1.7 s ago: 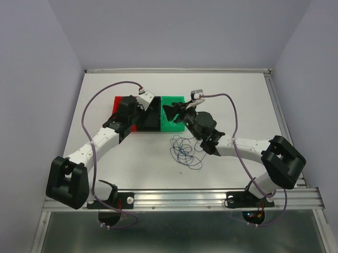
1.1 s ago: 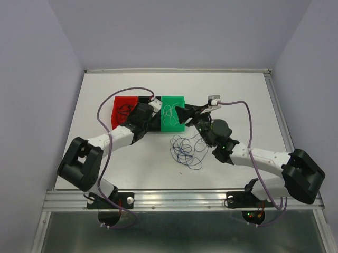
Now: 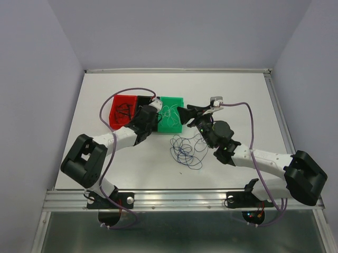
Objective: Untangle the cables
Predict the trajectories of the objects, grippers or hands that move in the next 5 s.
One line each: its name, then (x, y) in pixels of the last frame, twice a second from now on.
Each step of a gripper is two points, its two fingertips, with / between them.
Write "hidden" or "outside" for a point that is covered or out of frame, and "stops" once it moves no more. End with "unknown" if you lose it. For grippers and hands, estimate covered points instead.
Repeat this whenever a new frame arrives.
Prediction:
robot's left gripper: (136, 116)/(136, 116) (126, 109)/(126, 109) (130, 113)/(130, 113) (124, 102)/(129, 104) (121, 99)/(135, 104) (124, 102)/(138, 107) (123, 101)/(137, 107) (123, 102)/(137, 108) stops
robot's right gripper: (178, 106)/(187, 105) (178, 106)/(187, 105) (178, 107)/(187, 105) (182, 110)/(195, 109) (206, 129)/(221, 130) (206, 126)/(220, 127) (208, 128)/(219, 129) (208, 125)/(208, 125) (206, 113)/(211, 113) (198, 121)/(211, 122) (204, 120)/(204, 120)

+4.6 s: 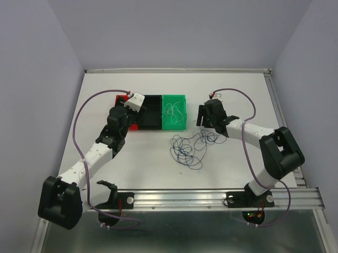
white cable: (203, 135) (202, 129) (201, 124) (201, 119) (202, 120) (203, 121) (196, 124) (189, 123) (184, 118) (167, 111) (147, 108)
blue cable: (206, 140) (206, 139) (206, 138) (205, 137) (205, 138) (204, 138) (194, 140) (185, 142) (183, 142) (198, 134) (216, 132)
blue cable: (185, 152) (185, 152) (185, 152) (185, 152) (185, 152) (185, 152) (183, 152) (181, 152) (181, 152) (181, 139) (186, 135)
robot's left gripper: (125, 103)/(139, 109) (126, 103)/(140, 109) (143, 101)/(157, 113) (181, 97)/(188, 113) (197, 119)/(201, 132) (205, 124)/(205, 124) (203, 119)/(203, 119) (193, 111)/(193, 111) (188, 108)/(188, 108) (164, 98)/(164, 98) (121, 86)/(121, 86)
robot's right gripper: (198, 121)/(210, 122) (204, 118)/(204, 118) (209, 98)/(209, 98) (205, 92)/(205, 92) (212, 92)/(212, 92) (213, 94)/(213, 94) (215, 101)/(222, 102) (198, 115)/(210, 109) (186, 134)/(188, 129) (211, 110)/(211, 110) (265, 119)/(265, 119)

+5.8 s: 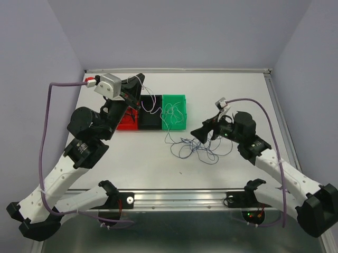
white cable: (153, 104) (152, 100) (146, 91) (151, 88) (164, 98) (177, 108) (177, 103) (150, 83) (114, 66) (139, 83) (159, 89)
blue cable: (208, 149) (207, 150) (206, 150) (208, 142) (210, 143) (211, 144) (213, 141) (219, 137) (211, 147) stops
blue cable: (191, 148) (190, 149) (188, 153) (193, 157) (193, 157) (194, 157) (194, 157) (195, 157) (197, 159) stops
robot's left gripper: (143, 74)/(143, 74) (143, 65)/(143, 65) (114, 55)/(114, 55) (119, 53)/(119, 53) (152, 61)/(152, 61) (187, 98)/(187, 98) (186, 92)/(186, 92) (123, 63)/(123, 63) (119, 57)/(119, 57) (133, 62)/(133, 62) (164, 71)/(164, 71)
robot's right gripper: (191, 132)/(201, 123) (165, 144)/(167, 138) (184, 143)/(184, 143) (212, 127)/(212, 127) (224, 122)/(224, 122) (221, 121)/(221, 121) (208, 116)/(208, 116) (264, 121)/(264, 121) (249, 121)/(249, 121) (202, 125)/(217, 124) (200, 121)/(215, 119)

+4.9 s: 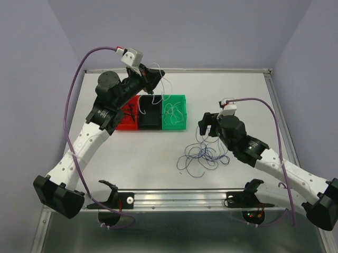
white cable: (158, 89) (165, 89) (169, 98) (158, 87) (175, 89) (176, 97) (174, 97) (174, 80) (178, 90) (177, 99) (175, 104)
robot's left gripper: (163, 71)/(163, 71) (172, 72)/(172, 72) (173, 81)/(173, 81) (162, 67)/(162, 67) (177, 72)/(177, 72) (183, 82)/(183, 82) (182, 84)/(182, 84) (175, 64)/(175, 64) (182, 73)/(182, 73) (186, 84)/(186, 84) (176, 93)/(176, 93)
robot's right gripper: (199, 121)/(215, 120) (210, 116)/(226, 115) (212, 117)/(227, 117) stops

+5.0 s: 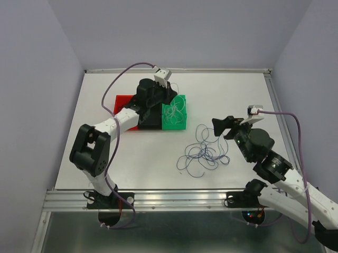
white cable: (175, 104) (174, 110) (173, 111) (170, 111) stops
blue cable: (211, 148) (211, 148) (211, 148) (211, 148) (211, 148) (211, 148) (211, 146) (209, 138) (199, 122) (197, 123) (206, 113)
blue cable: (197, 159) (197, 159) (197, 159) (197, 159) (197, 159) (197, 159) (197, 159) (196, 154) (191, 142) (190, 148) (192, 147)
robot's left gripper: (177, 93)/(177, 93) (171, 106)/(171, 106) (172, 112)/(172, 112) (165, 106)/(172, 110) (163, 102)/(172, 108) (165, 101)/(174, 108) (166, 100)/(175, 108) (169, 106)/(177, 115) (181, 96)/(187, 112) (203, 108)/(206, 121) (208, 118)/(210, 126)
robot's right gripper: (213, 118)/(228, 118) (210, 119)/(225, 119) (207, 121)/(222, 120) (206, 121)/(222, 121) (202, 126)/(217, 126) (216, 133)/(230, 135) (219, 135)/(219, 135) (219, 115)/(219, 115) (206, 92)/(206, 92) (206, 85)/(206, 85) (221, 73)/(221, 73)

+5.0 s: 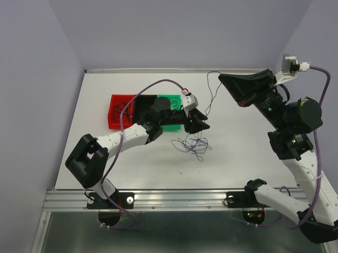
blue cable: (206, 113) (213, 108) (219, 103) (226, 98) (222, 96) (222, 99) (208, 112) (181, 129) (168, 112) (148, 90) (145, 89)
blue cable: (192, 147) (194, 148) (196, 149) (198, 151) (199, 151) (200, 153) (195, 158) (184, 164) stops
robot's left gripper: (208, 118)/(210, 126) (207, 127)/(210, 134) (197, 113)/(201, 126) (200, 124)/(199, 145) (215, 118)/(220, 138) (227, 132)/(227, 132) (209, 142)/(209, 142) (186, 134)/(186, 134) (168, 82)/(168, 82) (157, 61)/(157, 61) (150, 54)/(150, 54)
robot's right gripper: (221, 73)/(221, 73) (264, 42)/(264, 42) (264, 41)/(264, 41) (258, 39)/(258, 39) (244, 40)/(244, 40) (242, 42)/(242, 42) (272, 49)/(272, 49) (199, 101)/(199, 101) (178, 130)/(178, 130) (162, 126)/(162, 126) (155, 113)/(155, 113)

